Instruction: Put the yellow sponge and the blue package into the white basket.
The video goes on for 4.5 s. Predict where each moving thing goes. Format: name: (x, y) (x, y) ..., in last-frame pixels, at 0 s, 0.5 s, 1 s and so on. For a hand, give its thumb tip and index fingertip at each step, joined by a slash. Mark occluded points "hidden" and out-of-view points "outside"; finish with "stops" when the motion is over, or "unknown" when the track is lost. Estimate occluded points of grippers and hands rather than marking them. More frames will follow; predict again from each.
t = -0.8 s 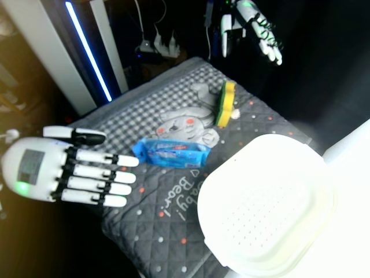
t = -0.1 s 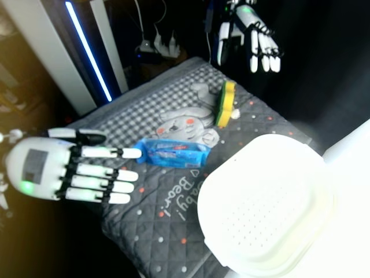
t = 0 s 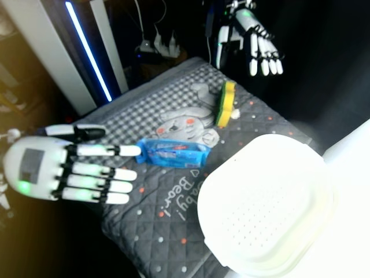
yellow sponge: (225, 104) (225, 104) (226, 104) (227, 104) (224, 92) (239, 106) (259, 127) (279, 148) (266, 149) (252, 149)
blue package: (171, 153) (171, 153) (168, 153) (164, 152) (162, 151) (184, 164) (212, 181) (239, 198) (246, 197) (252, 195)
left robot hand: (104, 133)/(140, 151) (138, 108)/(177, 123) (148, 127)/(182, 133) (158, 145)/(188, 142) (158, 144)/(185, 142) (183, 156)/(211, 156) (213, 172)/(243, 175) (244, 188)/(275, 193) (212, 159)/(255, 166) (180, 129)/(235, 139)
right robot hand: (219, 68)/(253, 75) (211, 75)/(259, 88) (217, 86)/(250, 99) (222, 96)/(241, 111) (223, 83)/(238, 101) (237, 97)/(256, 119) (254, 117)/(280, 143) (272, 137)/(304, 167) (248, 116)/(286, 140) (225, 96)/(269, 113)

